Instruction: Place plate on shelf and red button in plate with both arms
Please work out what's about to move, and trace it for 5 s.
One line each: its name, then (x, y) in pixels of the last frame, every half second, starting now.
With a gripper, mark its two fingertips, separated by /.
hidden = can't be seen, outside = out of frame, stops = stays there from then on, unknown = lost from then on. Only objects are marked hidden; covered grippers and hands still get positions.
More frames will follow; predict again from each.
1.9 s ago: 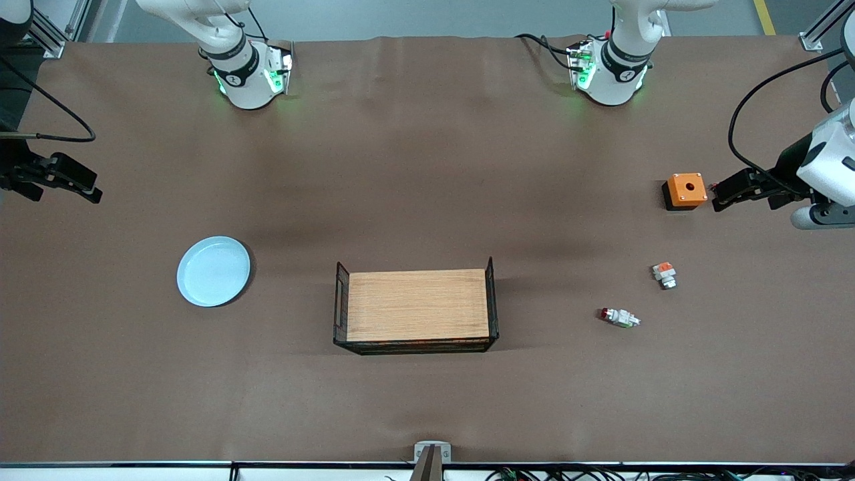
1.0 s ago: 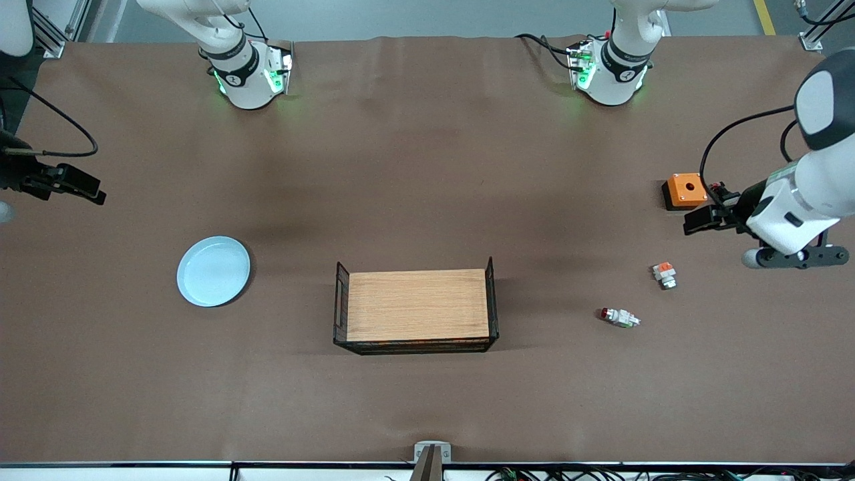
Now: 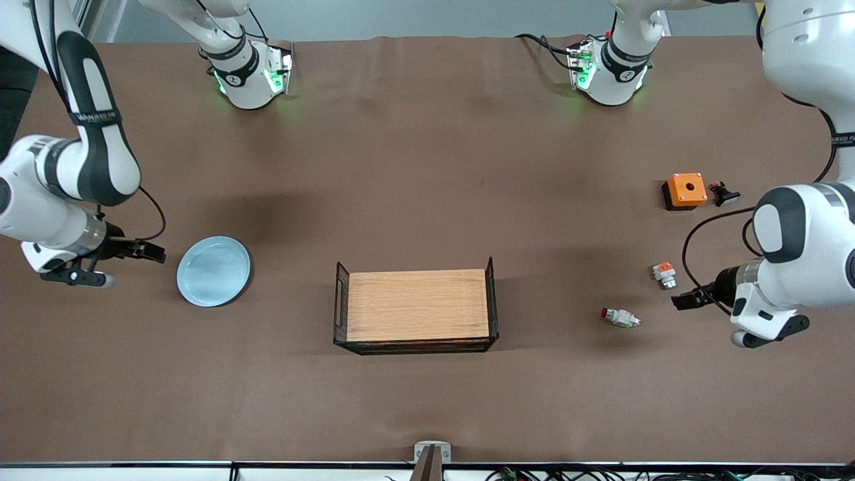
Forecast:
light blue plate: (214, 271) (214, 271) (214, 271) (214, 271) (214, 271) (215, 272) (210, 267) (217, 241) (244, 197) (289, 186) (351, 208)
red button with white body: (620, 318) (620, 318) (620, 318) (620, 318) (620, 318) (622, 315) (624, 311) (629, 308) (634, 307) (639, 298) (645, 281)
robot's left gripper: (675, 301)/(711, 288) (661, 335)/(687, 310) (641, 352)/(659, 323) (630, 342)/(645, 312) (615, 320)/(633, 292) (620, 321)/(635, 297) (622, 317)/(631, 303) (624, 316)/(630, 306) (628, 315)/(635, 304) (647, 306)/(655, 294) (651, 288)/(660, 275)
robot's right gripper: (122, 254)/(159, 258) (142, 258)/(177, 262) (154, 261)/(186, 265) (166, 263)/(189, 266) (177, 264)/(188, 265) (181, 265)/(185, 266) (175, 267)/(176, 267) (167, 242)/(168, 242) (188, 185)/(189, 185) (267, 134)/(268, 134) (352, 158)/(353, 159)

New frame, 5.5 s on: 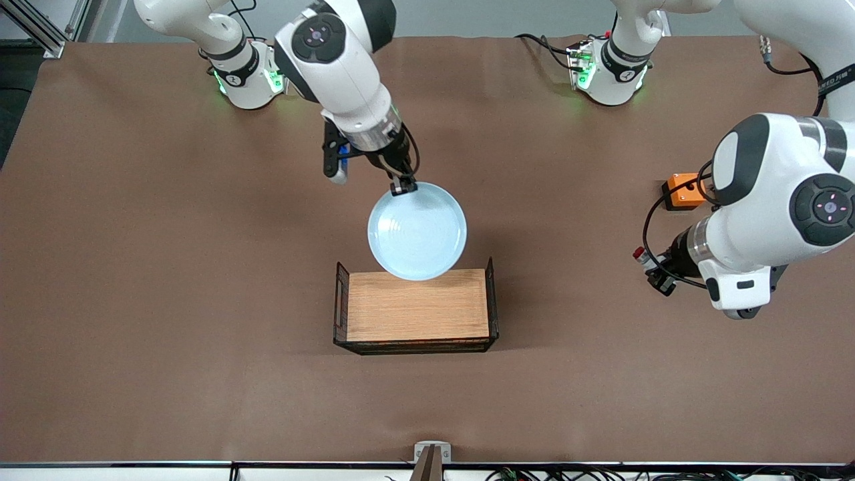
light blue plate: (417, 231) (420, 253) (419, 275) (419, 289) (421, 295) stops
red button with white body: (651, 263) (612, 246) (574, 241) (547, 242) (534, 245) (508, 248) (476, 252) (447, 258) (431, 274) (423, 285) (422, 290)
robot's left gripper: (650, 275)/(659, 261) (611, 258)/(621, 245) (564, 251)/(575, 239) (543, 253)/(554, 241) (528, 256)/(538, 244) (514, 262)/(524, 249) (486, 265)/(495, 252) (438, 269)/(446, 257) (423, 286)/(431, 275) (419, 296)/(427, 286) (418, 300)/(426, 290)
robot's right gripper: (413, 189)/(413, 190) (422, 214)/(422, 215) (415, 233)/(415, 234) (421, 249)/(421, 250) (422, 255)/(422, 257) (419, 248)/(419, 271) (399, 210)/(406, 250) (301, 167)/(326, 205) (183, 158)/(222, 183) (101, 168)/(145, 180) (57, 173)/(108, 178)

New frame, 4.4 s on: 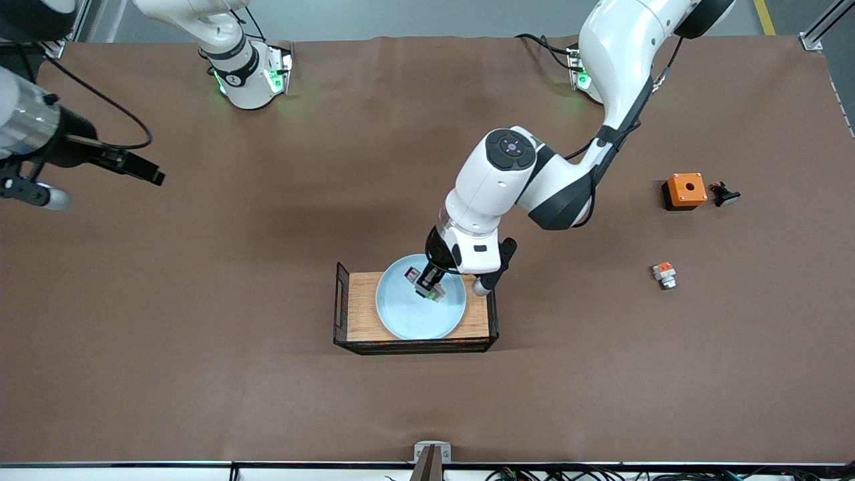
robot's left gripper: (420, 294)/(427, 283) (418, 301)/(426, 291) (417, 299)/(425, 289) (413, 302)/(427, 285) (423, 306)/(446, 277) (452, 286)/(477, 254) (539, 261)/(571, 229) (611, 261)/(652, 234) (655, 253)/(700, 232) (682, 232)/(729, 216) (712, 186)/(763, 177)
robot's right gripper: (116, 165)/(160, 179) (65, 173)/(114, 179) (24, 173)/(81, 177) (18, 173)/(75, 177) stops

